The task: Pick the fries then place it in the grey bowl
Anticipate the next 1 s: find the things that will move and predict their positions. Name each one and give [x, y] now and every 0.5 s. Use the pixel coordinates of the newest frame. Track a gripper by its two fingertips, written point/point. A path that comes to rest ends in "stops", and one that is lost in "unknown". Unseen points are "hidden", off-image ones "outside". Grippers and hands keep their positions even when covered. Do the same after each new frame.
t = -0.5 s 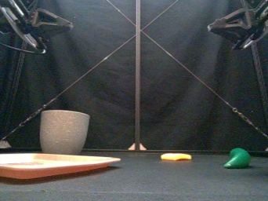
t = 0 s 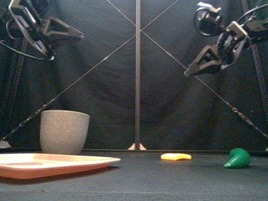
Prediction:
right gripper: [185, 73]/[186, 76] [199, 94]/[189, 105] [201, 119]/[194, 122]

